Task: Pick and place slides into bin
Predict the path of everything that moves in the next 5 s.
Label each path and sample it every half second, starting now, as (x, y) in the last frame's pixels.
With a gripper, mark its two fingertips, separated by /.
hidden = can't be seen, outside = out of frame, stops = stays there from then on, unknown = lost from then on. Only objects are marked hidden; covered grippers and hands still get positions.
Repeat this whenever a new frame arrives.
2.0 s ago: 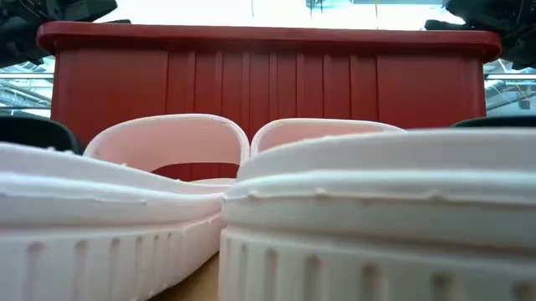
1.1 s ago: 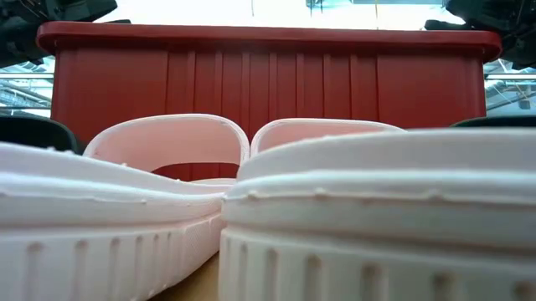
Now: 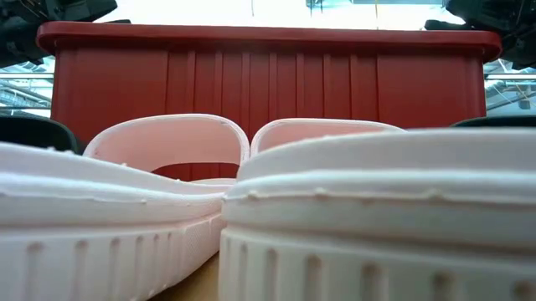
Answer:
left gripper: (131, 22)/(116, 5) (131, 22)/(116, 5) (131, 22)/(116, 5) (130, 20)/(113, 5) (125, 9)/(94, 6) (114, 8)/(76, 10) (95, 20)/(61, 18) (102, 20)/(23, 22) outside outside outside
right gripper: (425, 24)/(446, 7) (425, 24)/(446, 7) (427, 20)/(450, 4) (430, 11)/(459, 1) (435, 4)/(458, 4) (442, 7)/(462, 11) (451, 23)/(473, 21) (450, 22)/(511, 26) outside outside outside

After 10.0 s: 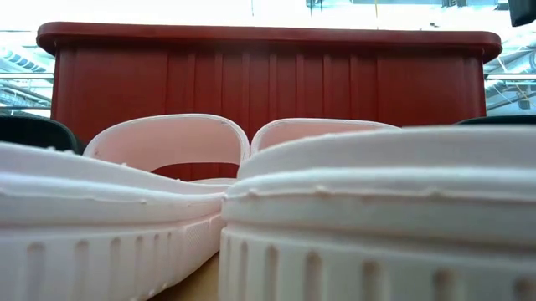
black slide sandal: hidden hidden hidden (533, 84) hidden hidden hidden hidden (323, 1) (335, 18) (343, 49)

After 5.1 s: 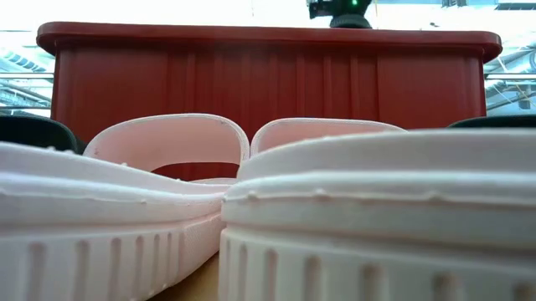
right gripper: (338, 35)/(352, 38) (337, 67)/(350, 71) (339, 84)/(353, 89) (345, 102)/(358, 107) (352, 115)/(365, 120) (342, 114)/(377, 122) (335, 109)/(379, 119) (351, 62)/(398, 73) outside outside outside

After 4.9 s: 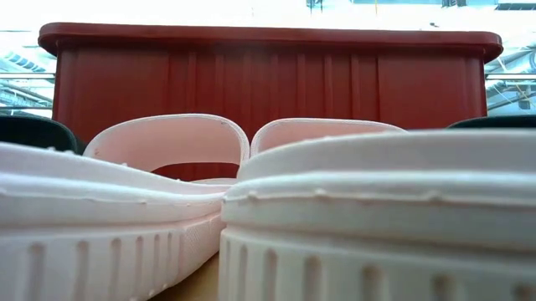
black slide sandal: (511, 159) (511, 159) (511, 159) (511, 159) (511, 159) (511, 159) (511, 159) (511, 159) (511, 159) (505, 149) (500, 140)
right gripper: outside outside outside outside outside outside outside outside (521, 147)/(534, 150) (511, 139)/(529, 142) (502, 132)/(523, 134)

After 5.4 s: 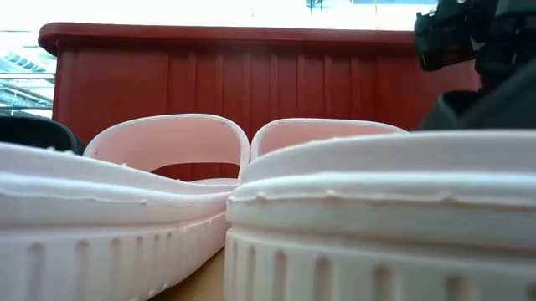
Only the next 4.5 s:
black slide sandal: (496, 132) (496, 70) hidden hidden hidden hidden hidden (317, 3) (326, 17) (348, 50)
right gripper: (494, 125)/(518, 127) (481, 60)/(504, 64) outside outside outside outside outside outside (325, 3)/(340, 7) (345, 33)/(360, 36)

